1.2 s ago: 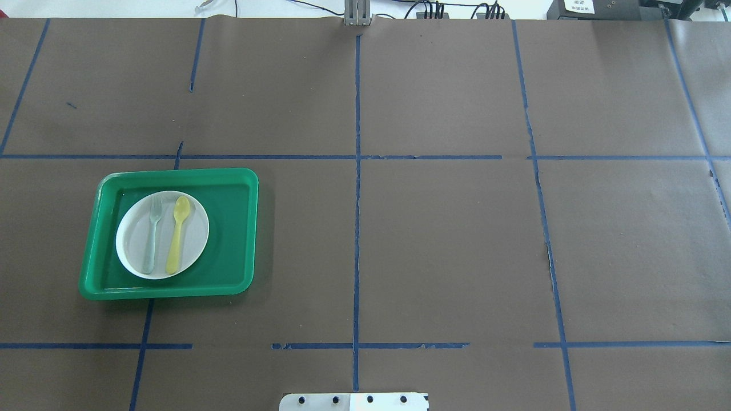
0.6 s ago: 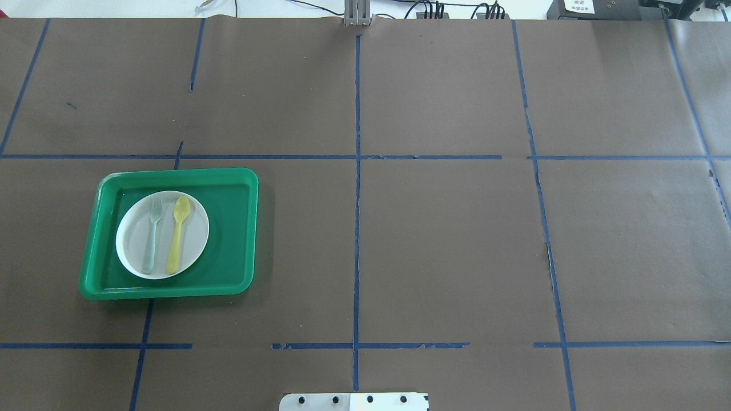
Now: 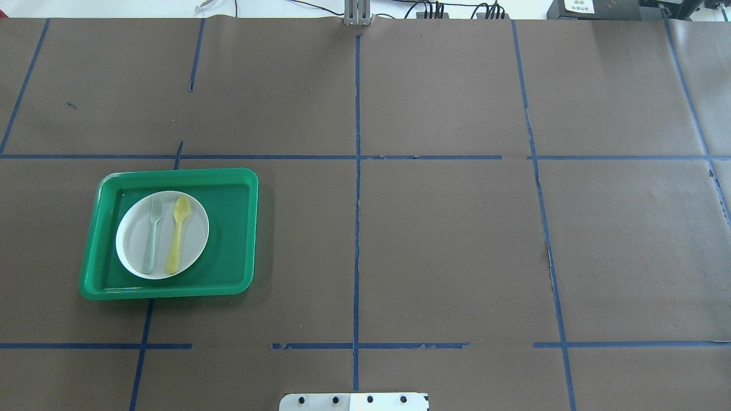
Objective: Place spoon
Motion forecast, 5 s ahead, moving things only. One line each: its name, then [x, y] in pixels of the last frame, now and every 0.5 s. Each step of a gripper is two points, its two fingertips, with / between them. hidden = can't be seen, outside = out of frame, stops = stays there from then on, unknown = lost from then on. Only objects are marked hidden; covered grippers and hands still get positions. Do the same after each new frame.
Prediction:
yellow plastic spoon: [178, 233] [178, 233] [178, 233] [178, 233] [178, 233] [178, 233] [178, 233] [178, 233] [178, 230] [186, 227] [205, 227]
robot's left gripper: outside [4, 142]/[50, 152] [112, 186]/[155, 190] [147, 216]/[187, 218] [161, 226]/[187, 228] [164, 233]/[189, 235] [167, 235]/[185, 236] [170, 235]/[184, 236] [174, 234]/[182, 235] [170, 219]/[178, 219] [211, 214]/[219, 213]

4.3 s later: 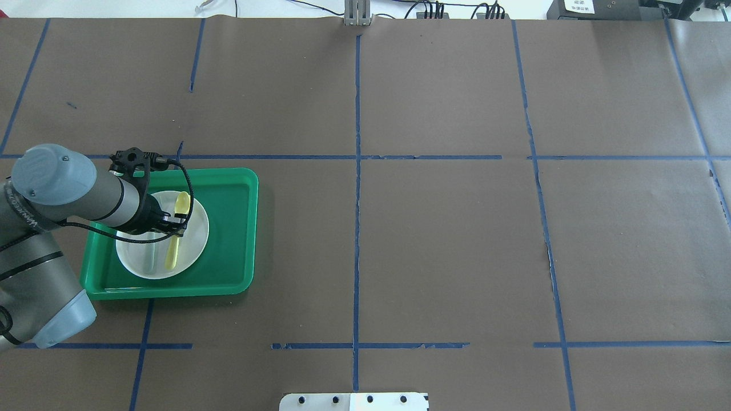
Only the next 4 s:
yellow plastic spoon: [178, 227] [198, 227] [217, 226] [230, 227] stops
robot's left gripper: [172, 226]/[179, 226] [194, 209]/[201, 208] [222, 226]/[230, 225] [212, 229]/[238, 226] [178, 199]/[223, 197] [40, 125]/[91, 138] outside outside outside

